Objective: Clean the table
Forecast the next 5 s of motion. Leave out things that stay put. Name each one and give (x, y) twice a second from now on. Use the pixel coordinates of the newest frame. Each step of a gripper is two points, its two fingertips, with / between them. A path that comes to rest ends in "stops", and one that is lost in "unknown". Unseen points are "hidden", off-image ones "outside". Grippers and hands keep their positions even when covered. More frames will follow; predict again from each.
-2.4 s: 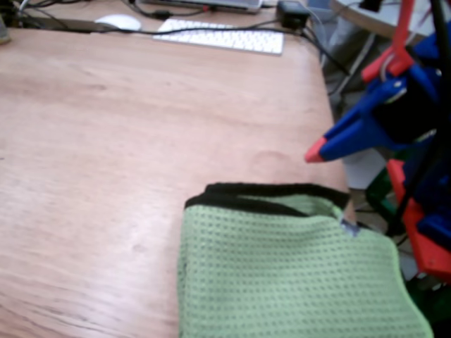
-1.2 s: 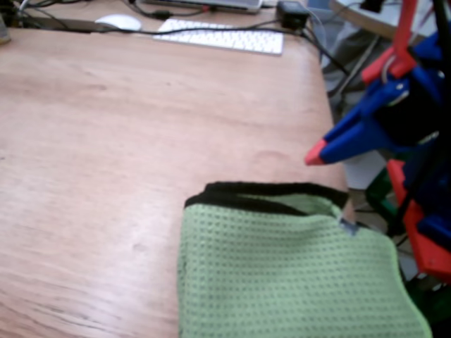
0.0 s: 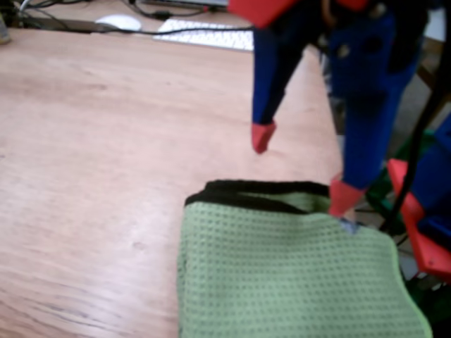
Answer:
green cloth with black trim: (295, 269) (278, 211) (261, 153) (244, 94) (243, 39) (214, 85) (141, 283) (211, 193) (281, 102) (317, 38) (220, 80)
blue gripper with red tips: (335, 214)/(260, 151) (307, 175)/(258, 130) (278, 135)/(255, 109) (250, 96)/(253, 89) outside outside (150, 265)/(147, 252) (217, 174)/(216, 165) (284, 84)/(285, 77) (319, 21)/(321, 16) (224, 68)/(227, 62)

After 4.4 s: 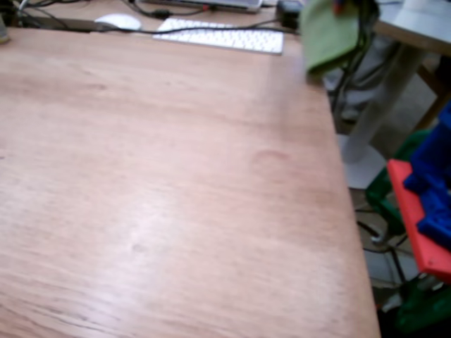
green cloth with black trim: (337, 30) (240, 72) (143, 114) (86, 140) (193, 99) (281, 86) (296, 179) (286, 233) (278, 260) (284, 261) (290, 263)
blue gripper with red tips: (338, 11)/(340, 7) (243, 59)/(245, 53) (149, 106)/(151, 99) (94, 136)/(96, 128) (198, 98)/(200, 91) (283, 84)/(285, 78) (291, 172)/(293, 160) (282, 220)/(284, 209) (278, 247)/(275, 231) (287, 256)/(274, 226) (296, 265)/(274, 222)

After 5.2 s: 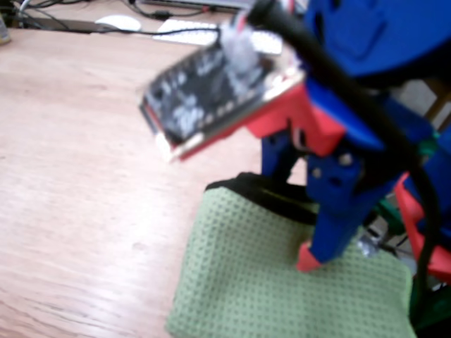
blue gripper with red tips: (300, 268)/(273, 220) (305, 219)/(289, 189) (310, 170)/(305, 158) (312, 153)/(311, 149) (313, 157)/(311, 154) stops

